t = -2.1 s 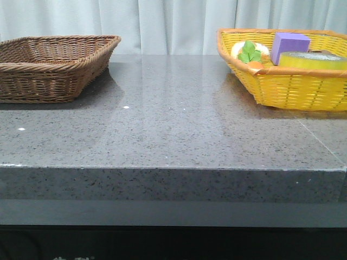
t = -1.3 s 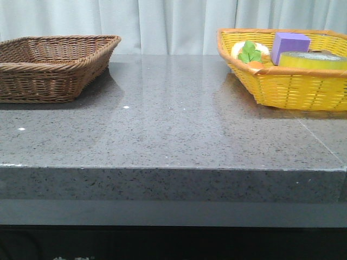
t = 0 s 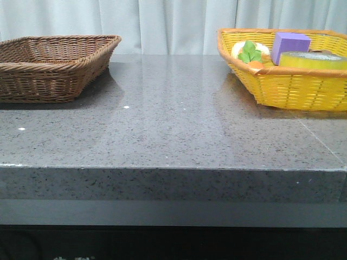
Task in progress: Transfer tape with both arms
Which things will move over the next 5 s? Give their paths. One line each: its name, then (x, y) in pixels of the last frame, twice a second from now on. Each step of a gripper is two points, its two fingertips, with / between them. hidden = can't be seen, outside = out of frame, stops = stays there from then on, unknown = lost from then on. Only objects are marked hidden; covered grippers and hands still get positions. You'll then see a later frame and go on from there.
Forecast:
yellow tape roll: (313, 73) (313, 73) (313, 73) (313, 73) (313, 73) (313, 73) (313, 73) (313, 44) (243, 51) (170, 59) (157, 93)
robot's right gripper: outside outside outside outside outside (341, 34)/outside (326, 74)/outside (332, 47)/(344, 47) outside (171, 41)/(183, 39) (167, 79)/(187, 74)

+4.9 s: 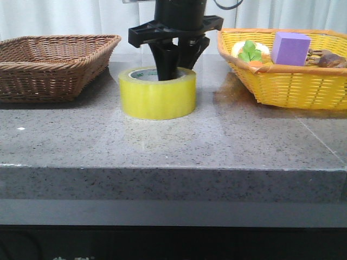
yellow tape roll: (157, 93) (157, 93) (157, 93) (157, 93) (157, 93) (157, 93) (157, 93) (150, 90) (145, 49) (100, 2) (38, 20)
robot's left gripper: outside outside outside outside outside (126, 27)/(151, 37) (153, 80)/(176, 92) (163, 98)/(171, 102) (165, 49)/(173, 53) outside/(114, 1) (51, 22)/(59, 24)
robot's right gripper: (170, 80)/(185, 76) (157, 1)/(185, 3) outside outside outside stops

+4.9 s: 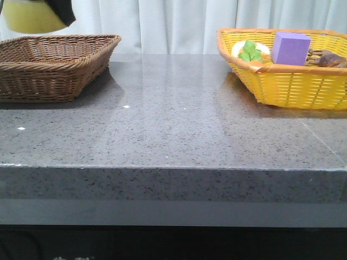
yellow tape roll: (37, 13) (41, 52) (44, 64) stops
robot's left gripper: (52, 17)/(60, 18) (54, 57)/(62, 59) (47, 46)/(68, 50) outside outside stops

